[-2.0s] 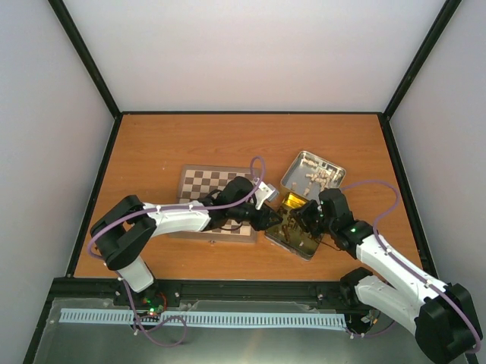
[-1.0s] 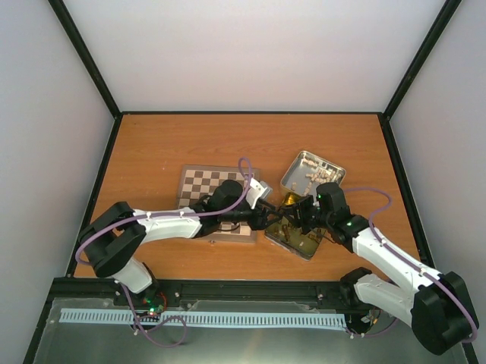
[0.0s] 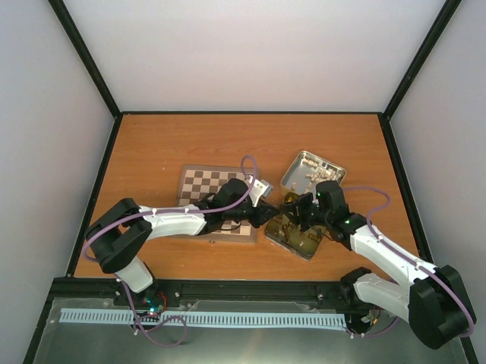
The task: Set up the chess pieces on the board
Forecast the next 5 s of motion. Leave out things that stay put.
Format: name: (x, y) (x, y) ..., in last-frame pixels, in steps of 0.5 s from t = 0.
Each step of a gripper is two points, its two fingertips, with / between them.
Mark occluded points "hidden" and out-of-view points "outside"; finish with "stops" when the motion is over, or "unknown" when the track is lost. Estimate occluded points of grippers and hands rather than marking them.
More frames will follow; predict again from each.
left gripper: (279, 209)/(279, 212) (255, 217)/(254, 220) (232, 224)/(229, 227) (231, 223)/(228, 225) (231, 218)/(230, 222) (233, 217)/(232, 221) (231, 217)/(229, 221) (228, 212)/(226, 216) (220, 191)/(218, 195) (204, 168)/(203, 172) (209, 167)/(209, 171)
right gripper: (281, 205)/(283, 212) (285, 199)/(287, 207) (289, 194)/(292, 201) (290, 193)/(293, 200) (291, 195)/(293, 203) (292, 196)/(294, 205) (294, 196)/(295, 205) (295, 196)/(297, 205) (298, 194)/(300, 204) (297, 193)/(299, 203) (294, 190)/(295, 201)

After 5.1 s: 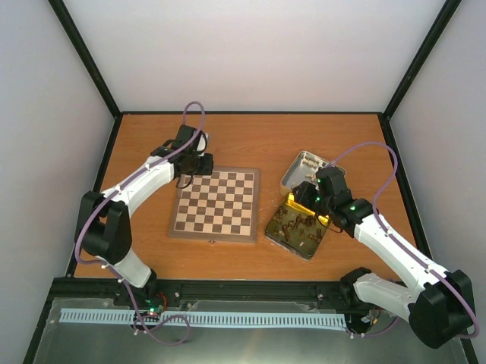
left gripper: (210, 167)/(210, 171) (213, 168)/(211, 171) (215, 168)/(213, 171) (217, 168)/(214, 171) (217, 168)/(214, 171) (217, 168)/(214, 171) (217, 169)/(214, 171) (217, 169)/(215, 173) (217, 169)/(215, 174) (217, 165)/(215, 172) (185, 158)/(184, 167)

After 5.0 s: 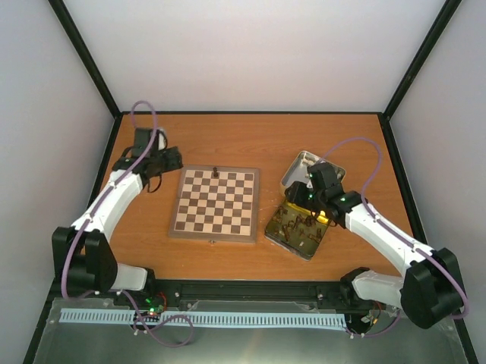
left gripper: (181, 158)/(181, 167) (182, 178)/(181, 185) (182, 199)/(181, 204) (183, 205)/(181, 209) (181, 196)/(179, 204) (179, 180)/(175, 195) stops
right gripper: (286, 190)/(289, 201) (271, 193)/(272, 202) (255, 195)/(256, 202) (256, 195)/(257, 203) (271, 201)/(273, 209) (289, 217)/(294, 222) (286, 223)/(293, 226) (285, 220)/(290, 222) (268, 196)/(273, 199) (218, 186)/(223, 188) (201, 184)/(206, 185)

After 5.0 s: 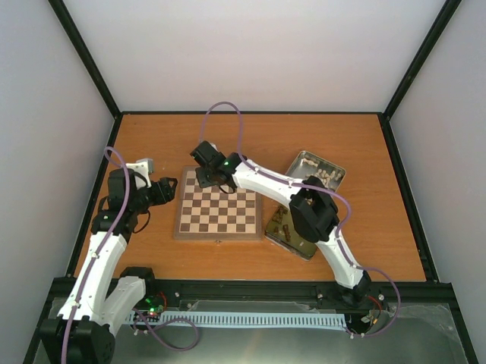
right gripper: (200, 184)/(204, 185) (196, 181)/(201, 182) (196, 182)/(200, 182) (195, 182)/(200, 183) (195, 182)/(199, 183) (194, 182)/(199, 183) (193, 182)/(198, 182) (193, 182)/(199, 182) (194, 182)/(200, 182) (193, 182)/(201, 182) (207, 187)/(216, 187)

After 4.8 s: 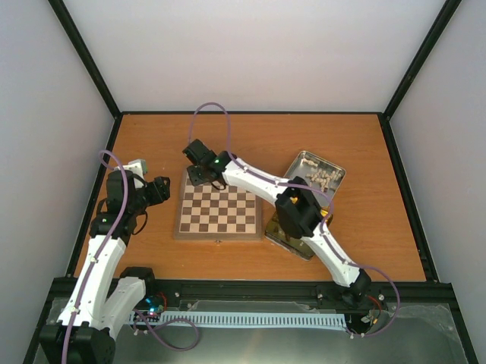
small dark chess piece: hidden (298, 222) (298, 222) hidden hidden hidden hidden (256, 199) (228, 201) (223, 204) (221, 204)
left gripper: (169, 179)/(169, 197) (169, 179)/(169, 197) (170, 179)/(169, 197) (170, 179)/(169, 197) (178, 180)/(177, 194) (186, 181)/(185, 190) (194, 182)/(192, 187) (214, 188)/(212, 192) (224, 197)/(223, 201) stops
right gripper: (193, 182)/(201, 182) (239, 197)/(247, 198) (288, 217)/(297, 218) (292, 224)/(299, 227) (290, 223)/(296, 226) (289, 222)/(293, 224) (287, 220)/(290, 223) (257, 203)/(258, 207) (228, 204)/(229, 208) (223, 206)/(224, 210) (221, 205)/(221, 210)

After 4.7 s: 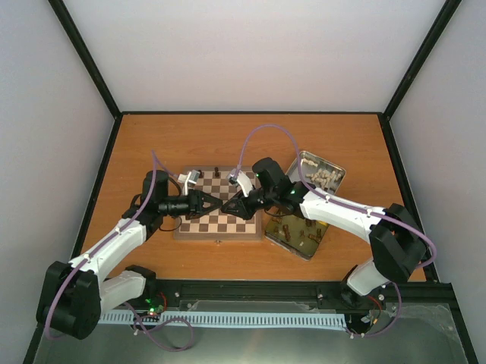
small dark chess piece: (222, 206) (221, 203) (220, 187) (219, 180) (224, 178) (236, 184) hidden hidden hidden (242, 195) (242, 195)
left gripper: (222, 201)/(222, 205) (220, 196)/(220, 199) (219, 183)/(218, 187) (218, 177)/(218, 182) (209, 177)/(209, 182) (191, 182)/(189, 195) (186, 185)/(185, 200) stops
right gripper: (221, 208)/(222, 212) (222, 203)/(221, 208) (221, 187)/(220, 191) (220, 180)/(220, 184) (226, 178)/(227, 181) (238, 184)/(239, 188) (237, 190)/(240, 193) stops

